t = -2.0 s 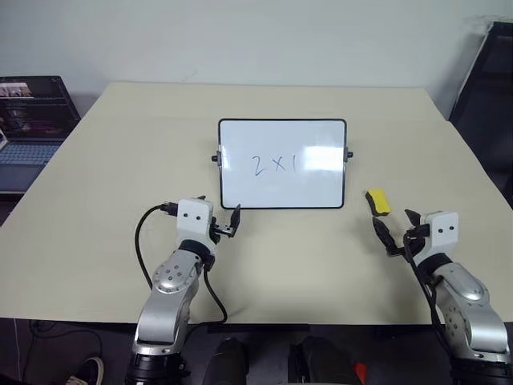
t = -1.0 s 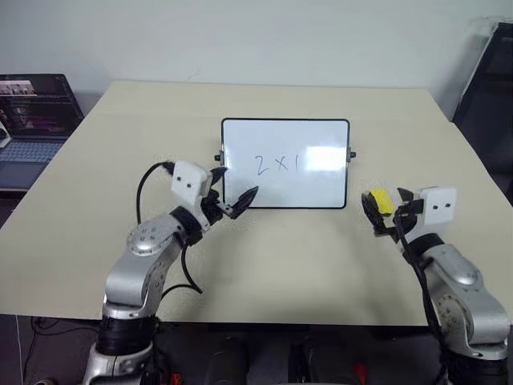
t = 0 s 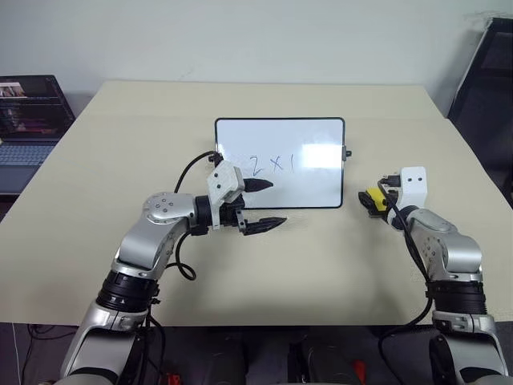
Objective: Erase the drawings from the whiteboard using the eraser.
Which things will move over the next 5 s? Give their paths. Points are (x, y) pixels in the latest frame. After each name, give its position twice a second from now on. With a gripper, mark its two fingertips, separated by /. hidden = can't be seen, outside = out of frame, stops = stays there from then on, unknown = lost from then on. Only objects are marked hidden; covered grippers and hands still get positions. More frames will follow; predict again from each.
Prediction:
yellow and black eraser: (378, 202) (378, 202) (380, 202) (356, 194) (312, 158) (297, 164) (293, 166) (294, 169) (293, 173) (307, 179) (298, 189)
left gripper: (273, 184)/(287, 218) (275, 190)/(288, 225) (266, 194)/(282, 227) (236, 187)/(260, 210) (231, 178)/(256, 200) (233, 177)/(258, 200) (238, 180)/(262, 204) (237, 182)/(261, 205) (237, 182)/(261, 205) (213, 183)/(241, 199) (202, 179)/(233, 192)
right gripper: (358, 192)/(391, 187) (361, 192)/(389, 189) (367, 193)/(386, 190) (342, 187)/(361, 183) (298, 156)/(315, 148) (287, 166)/(302, 157) (285, 168)/(299, 159) (285, 172)/(299, 162) (282, 175)/(296, 165) (292, 177)/(309, 168) (282, 187)/(299, 178)

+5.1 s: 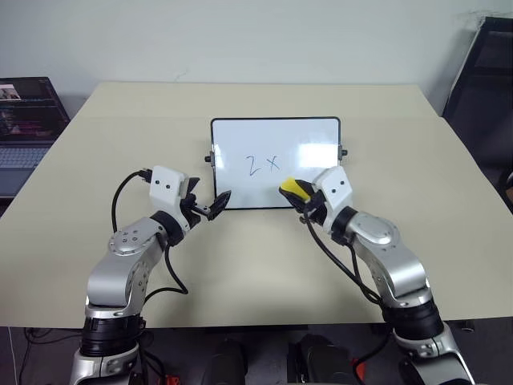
yellow and black eraser: (296, 191) (285, 181) (277, 175) (280, 152) (275, 153) (278, 158) (286, 161) (286, 160) (289, 168) (313, 191) (301, 190)
left gripper: (200, 178)/(232, 191) (207, 174)/(237, 190) (217, 174)/(244, 192) (221, 176)/(248, 193) (225, 176)/(252, 194) (227, 177)/(254, 195) (228, 177)/(254, 195) (223, 181)/(250, 199) (216, 184)/(244, 201) (215, 173)/(244, 186) (215, 165)/(245, 178)
right gripper: (279, 189)/(296, 180) (272, 182)/(286, 171) (269, 179)/(281, 168) (272, 156)/(285, 145) (268, 158)/(281, 147) (271, 163)/(283, 152) (278, 166)/(290, 154) (277, 164)/(289, 152) (276, 170)/(290, 157) (293, 188)/(311, 178) (282, 187)/(298, 176)

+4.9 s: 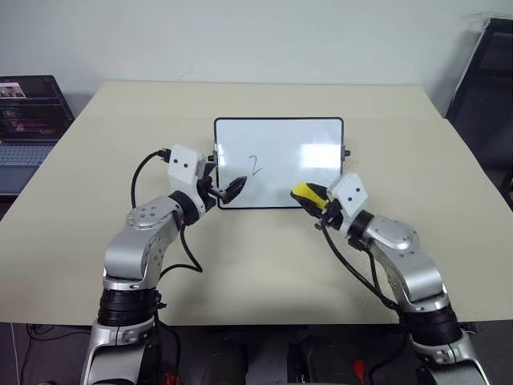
yellow and black eraser: (310, 197) (265, 162) (256, 156) (263, 155) (261, 182) (268, 160) (265, 171) (278, 168) (284, 177) (347, 191) (372, 198)
left gripper: (217, 164)/(247, 176) (205, 172)/(236, 185) (206, 176)/(236, 191) (210, 178)/(239, 192) (216, 173)/(246, 188) (217, 173)/(247, 188) (218, 173)/(248, 188) (218, 176)/(247, 192) (219, 176)/(248, 192) (252, 175)/(277, 201) (289, 184)/(305, 216)
right gripper: (290, 192)/(307, 183) (249, 164)/(261, 149) (247, 159)/(259, 147) (255, 160)/(266, 147) (252, 188)/(261, 175) (260, 167)/(269, 153) (258, 178)/(266, 164) (270, 175)/(278, 160) (272, 182)/(282, 168) (332, 188)/(350, 180) (358, 194)/(376, 188)

